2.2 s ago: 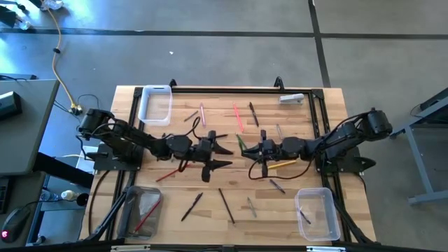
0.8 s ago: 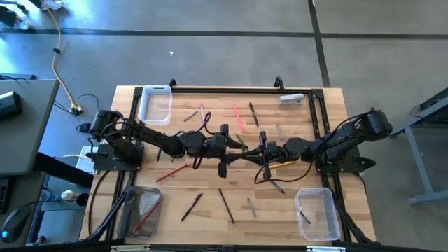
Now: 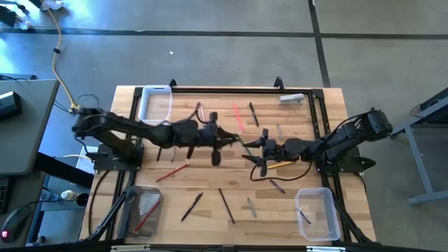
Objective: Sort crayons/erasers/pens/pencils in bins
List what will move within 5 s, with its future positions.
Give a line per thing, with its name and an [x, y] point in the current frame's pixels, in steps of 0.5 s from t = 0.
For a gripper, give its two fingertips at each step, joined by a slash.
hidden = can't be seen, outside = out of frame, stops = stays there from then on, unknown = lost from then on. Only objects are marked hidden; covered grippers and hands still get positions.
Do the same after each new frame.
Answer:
green pen: [237, 141] hidden [167, 101] [161, 98] [159, 102] [158, 106] [158, 108] [159, 108] [160, 106] hidden [160, 106]
robot's left gripper: [238, 136]/[238, 137] [191, 103]/[192, 103] [169, 89]/[170, 89] [167, 91]/[167, 91] [165, 97]/[165, 97] [163, 102]/[163, 102] [160, 102]/[163, 103] [160, 100]/[163, 102] [182, 93]/[182, 93] [197, 124]/[197, 124] [193, 133]/[193, 133]
robot's right gripper: [242, 155]/[242, 146] [242, 152]/[242, 152] [242, 152]/[242, 152] [242, 152]/[242, 152] [242, 152]/[242, 152] [242, 152]/[242, 152] [242, 152]/[242, 152] [242, 152]/[242, 152] [242, 152]/[242, 152] [243, 148]/[243, 148] [241, 145]/[241, 145]

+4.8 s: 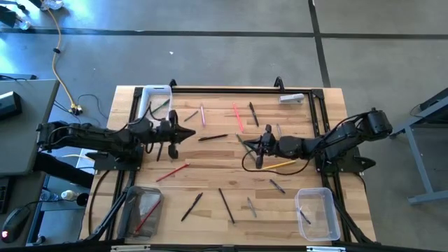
robot's right gripper: [243, 143]/[243, 143] [244, 143]/[244, 143] [246, 136]/[246, 136] [238, 135]/[238, 135] [238, 147]/[238, 147] [270, 139]/[270, 139] [277, 139]/[282, 137] [278, 135]/[283, 134] [280, 134]/[281, 134] [278, 135]/[279, 135] [276, 149]/[277, 149]

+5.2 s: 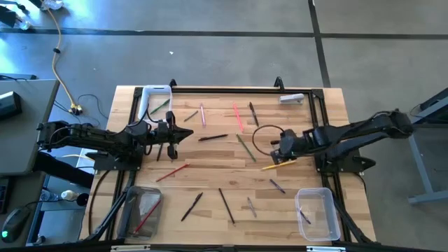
robot's right gripper: [277, 156]/[278, 156] [281, 170]/[281, 169] [297, 197]/[298, 196] [310, 209]/[311, 209] [313, 204]/[314, 204] [312, 207]/[313, 207] [311, 214]/[313, 212] [311, 217]/[317, 214] [298, 190]/[298, 190] [256, 186]/[256, 186] [244, 169]/[244, 169]

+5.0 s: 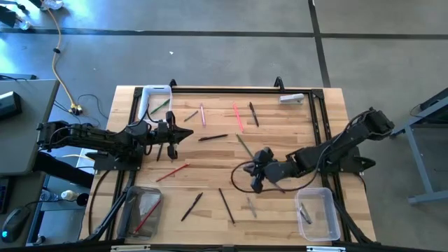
green pencil: [246, 148] [246, 148] [246, 148] [246, 148] [246, 148] [246, 148] [246, 148] [246, 148] [245, 149] [244, 150] [234, 148]
robot's right gripper: [244, 169]/[244, 169] [243, 167]/[244, 165] [239, 171]/[245, 163] [250, 162]/[256, 155] [252, 157]/[256, 154] [253, 157]/[255, 155] [255, 156]/[256, 155] [255, 157]/[256, 156] [254, 158]/[255, 157] [253, 159]/[253, 159] [244, 161]/[244, 161]

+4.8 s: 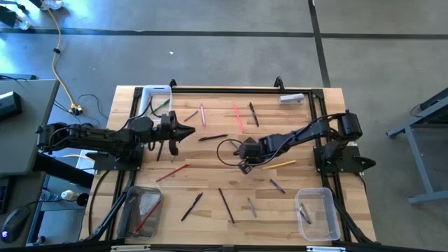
green pencil: [239, 150] [225, 145] [207, 134] [204, 136] [202, 137] [202, 138] [202, 141] [203, 141] [205, 142] [204, 144] [185, 156]
robot's left gripper: [195, 129]/[195, 130] [195, 125]/[195, 129] [195, 125]/[195, 129] [195, 124]/[194, 129] [197, 127]/[195, 132] [205, 135]/[203, 141] [202, 136]/[202, 138] [202, 137]/[202, 137] [205, 137]/[205, 137] [209, 139]/[210, 139] [193, 148]/[193, 148]
robot's right gripper: [249, 161]/[249, 161] [232, 157]/[233, 157] [214, 149]/[214, 148] [211, 149]/[211, 149] [210, 151]/[210, 151] [210, 152]/[210, 152] [210, 154]/[210, 153] [210, 155]/[212, 151] [222, 156]/[224, 145] [232, 154]/[232, 153] [238, 151]/[238, 151]

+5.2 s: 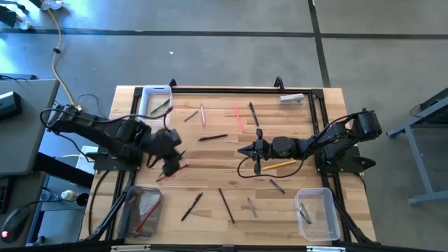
green pencil: [173, 163] hidden hidden hidden hidden hidden hidden hidden hidden hidden [143, 213]
robot's left gripper: [180, 158]/[181, 159] [152, 189]/[152, 189] [142, 202]/[142, 203] [147, 199]/[147, 200] [152, 201]/[152, 202] [151, 206]/[151, 206] [153, 203]/[153, 203] [152, 204]/[152, 205] [151, 202]/[152, 203] [144, 200]/[146, 205] [149, 183]/[151, 187]

